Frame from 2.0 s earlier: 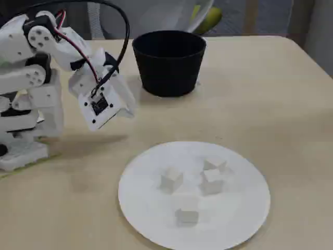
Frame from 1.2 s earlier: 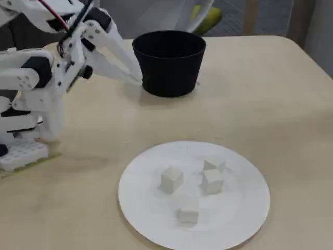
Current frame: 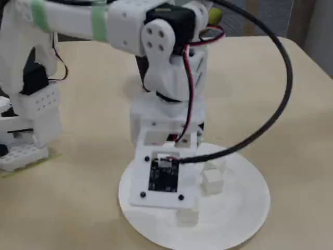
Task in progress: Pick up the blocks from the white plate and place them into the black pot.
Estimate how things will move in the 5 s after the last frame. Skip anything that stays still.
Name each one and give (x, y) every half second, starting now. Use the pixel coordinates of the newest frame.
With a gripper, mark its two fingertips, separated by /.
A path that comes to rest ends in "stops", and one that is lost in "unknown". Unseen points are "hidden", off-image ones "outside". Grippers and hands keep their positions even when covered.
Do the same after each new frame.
white cube block: (188, 211) hidden hidden hidden hidden (231, 62) (206, 29) hidden hidden hidden hidden
gripper: (161, 180)/(161, 180) (168, 197)/(201, 200) (168, 196)/(218, 202) (164, 201)/(213, 211) (173, 210)/(188, 213) (205, 164)/(219, 164) (211, 21)/(219, 15) (178, 41)/(184, 35) (174, 45)/(193, 26) (190, 49)/(190, 49) (193, 118)/(193, 118)

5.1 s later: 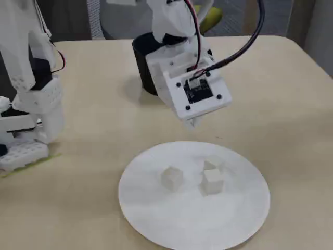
white cube block: (214, 167) (214, 167) (214, 167) (214, 167) (214, 167) (214, 167) (216, 165) (224, 133) (221, 27) (188, 9) hidden
gripper: (196, 127)/(196, 127) (207, 112)/(207, 112) (206, 137)/(206, 137) (206, 146)/(243, 158) (192, 148)/(227, 168) (193, 157)/(228, 177) (202, 167)/(212, 173) (235, 147)/(247, 149) (214, 23)/(221, 16) (181, 24)/(186, 17) (178, 39)/(187, 26)

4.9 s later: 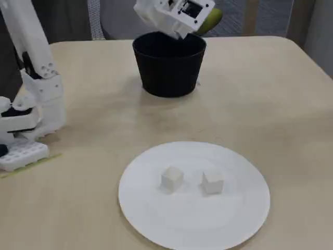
white cube block: (212, 182) (212, 182) (212, 182) (212, 182) (212, 182) (212, 182) (212, 182) (213, 181) (214, 180) (266, 141) hidden
gripper: (179, 36)/(184, 29) (178, 46)/(187, 35) (210, 80)/(210, 80) (212, 119)/(212, 119) (210, 143)/(210, 143) (192, 147)/(203, 164) (189, 167)/(200, 186) (196, 171)/(210, 190) (203, 176)/(210, 185) (255, 151)/(268, 154) outside

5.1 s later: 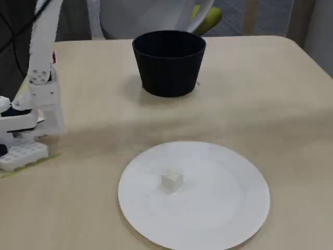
white cube block: (172, 179) (172, 179) (172, 179) (172, 179) (172, 179) (172, 179) (172, 179) (172, 179) (172, 179) (172, 179) (220, 122)
gripper: outside outside (171, 40)/(176, 33) (172, 43)/(188, 19) (192, 61)/(192, 61) (157, 132)/(157, 132) (160, 154)/(164, 155) (144, 156)/(182, 181) (152, 167)/(193, 191) (159, 174)/(170, 180) (210, 156)/(223, 157)

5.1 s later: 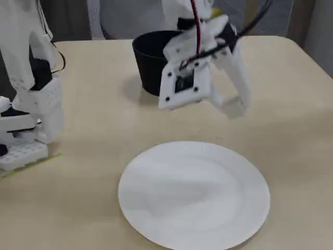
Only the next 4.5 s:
white cube block: (233, 108) (208, 11) hidden hidden hidden hidden hidden hidden hidden hidden
gripper: (228, 125)/(241, 123) (193, 11)/(200, 3) (164, 27)/(169, 19) (172, 28)/outside (184, 29)/(184, 29) (166, 66)/(166, 66) (148, 102)/(148, 102) (141, 119)/(141, 119) stops

